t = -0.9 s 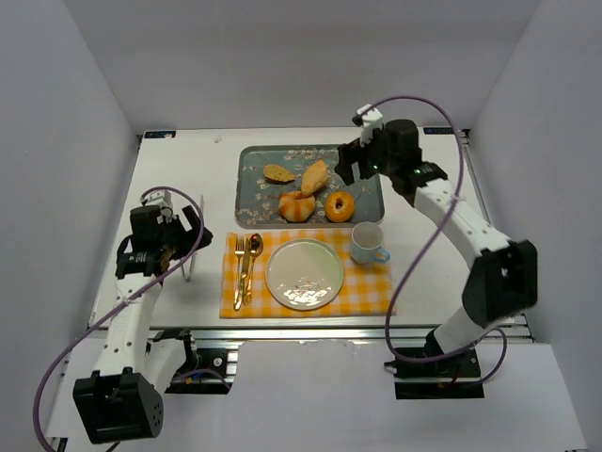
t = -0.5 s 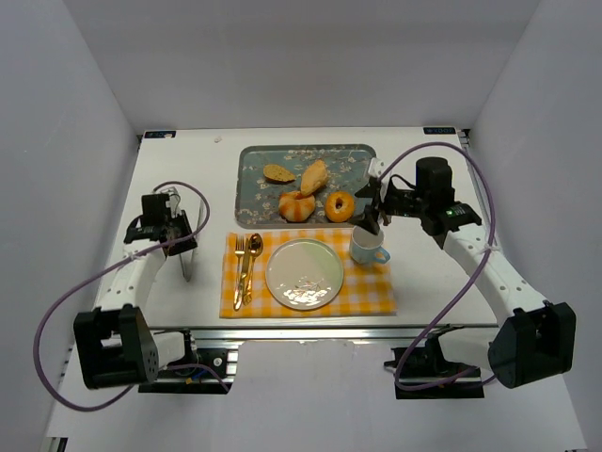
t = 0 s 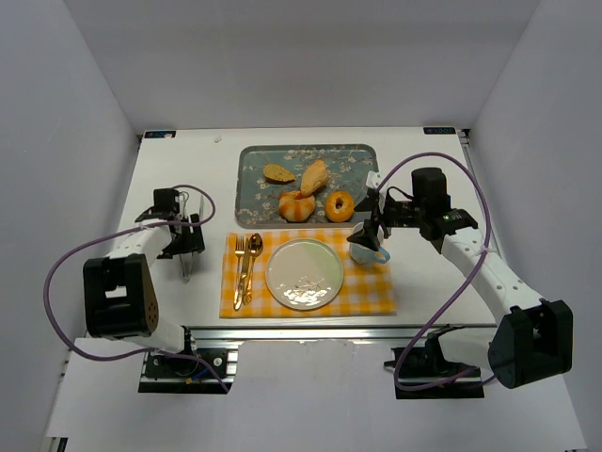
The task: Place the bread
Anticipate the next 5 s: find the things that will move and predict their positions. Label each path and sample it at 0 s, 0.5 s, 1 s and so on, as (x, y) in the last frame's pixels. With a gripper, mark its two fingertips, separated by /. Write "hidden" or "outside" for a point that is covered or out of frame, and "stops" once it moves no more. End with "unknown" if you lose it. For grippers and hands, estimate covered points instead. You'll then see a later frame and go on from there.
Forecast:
metal tongs: (187, 236) (188, 235) (204, 213) (262, 203) (296, 202) (302, 203) (303, 208) (293, 215) (272, 246) (265, 257) (232, 234)
golden bagel: (340, 206) (340, 206) (340, 206) (340, 206) (340, 206) (340, 206) (340, 206) (332, 206) (312, 238) (305, 258) (304, 263)
robot's left gripper: (173, 256)/(198, 251) (184, 247)/(191, 246) (205, 231)/(205, 231) (263, 211)/(269, 210) (293, 209)/(301, 209) (292, 212)/(302, 212) (297, 220)/(302, 220) (292, 208)/(297, 209) (265, 260)/(271, 260) (254, 276)/(268, 274) (233, 239)/(238, 238)
robot's right gripper: (346, 237)/(354, 209) (348, 235)/(356, 208) (350, 234)/(359, 207) (353, 230)/(364, 204) (357, 230)/(368, 203) (357, 229)/(368, 203) (357, 232)/(368, 206) stops

